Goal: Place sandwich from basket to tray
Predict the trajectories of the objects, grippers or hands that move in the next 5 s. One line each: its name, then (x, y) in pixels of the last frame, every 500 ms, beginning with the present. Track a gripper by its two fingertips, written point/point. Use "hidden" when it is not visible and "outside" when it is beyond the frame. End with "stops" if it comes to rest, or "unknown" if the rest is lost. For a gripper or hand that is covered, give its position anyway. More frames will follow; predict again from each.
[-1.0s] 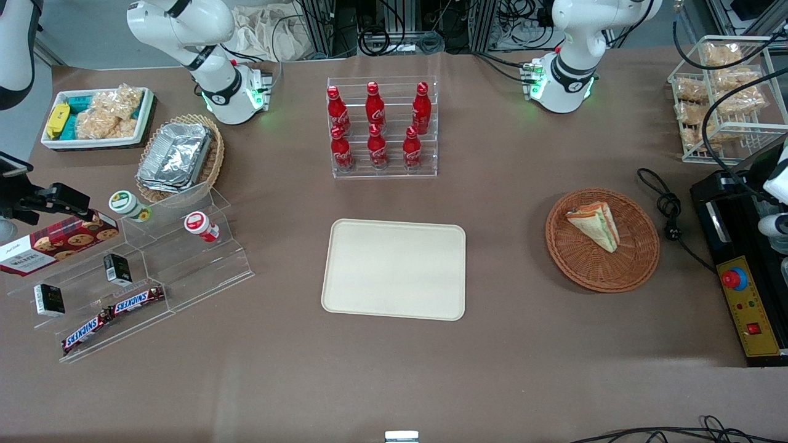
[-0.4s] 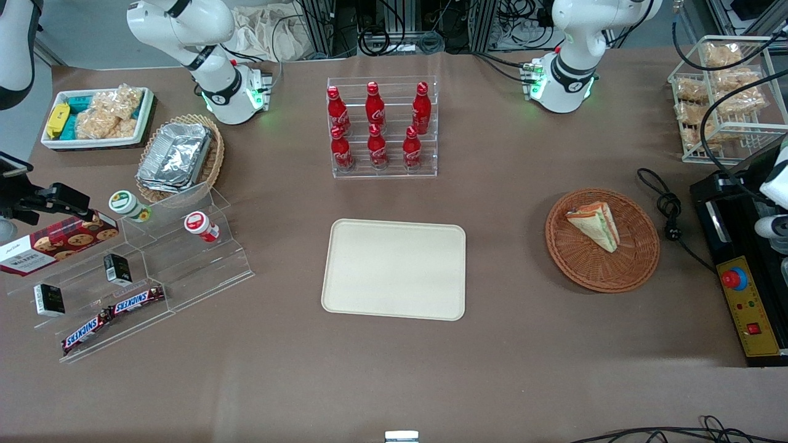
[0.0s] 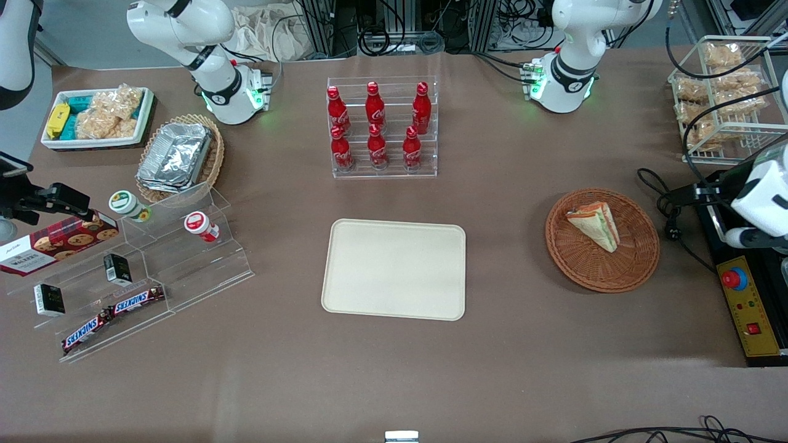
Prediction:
wrapped triangular sandwich: (596, 225) (596, 225) (596, 225) (596, 225) (596, 225) (596, 225) (596, 225) (602, 230) (608, 236) hidden hidden
gripper: (673, 206)/(723, 203) (651, 209)/(696, 207) (637, 205)/(681, 204) (617, 220)/(654, 211) (606, 224)/(634, 205) (596, 231)/(620, 210) (589, 229)/(609, 212) (603, 237)/(611, 229) (603, 239)/(612, 231) (538, 226)/(546, 224) (462, 241)/(469, 241)

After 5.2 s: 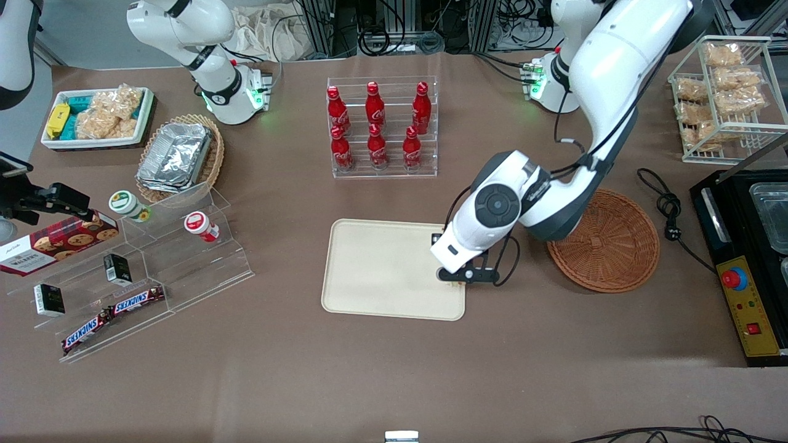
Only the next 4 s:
gripper: (449, 252)/(457, 252) (445, 267)/(451, 268) (438, 266)/(445, 267) (434, 265)/(464, 265) (480, 246)/(521, 244) (550, 224)/(597, 226) (591, 221)/(640, 221) (616, 219)/(666, 217) (641, 212)/(691, 212)

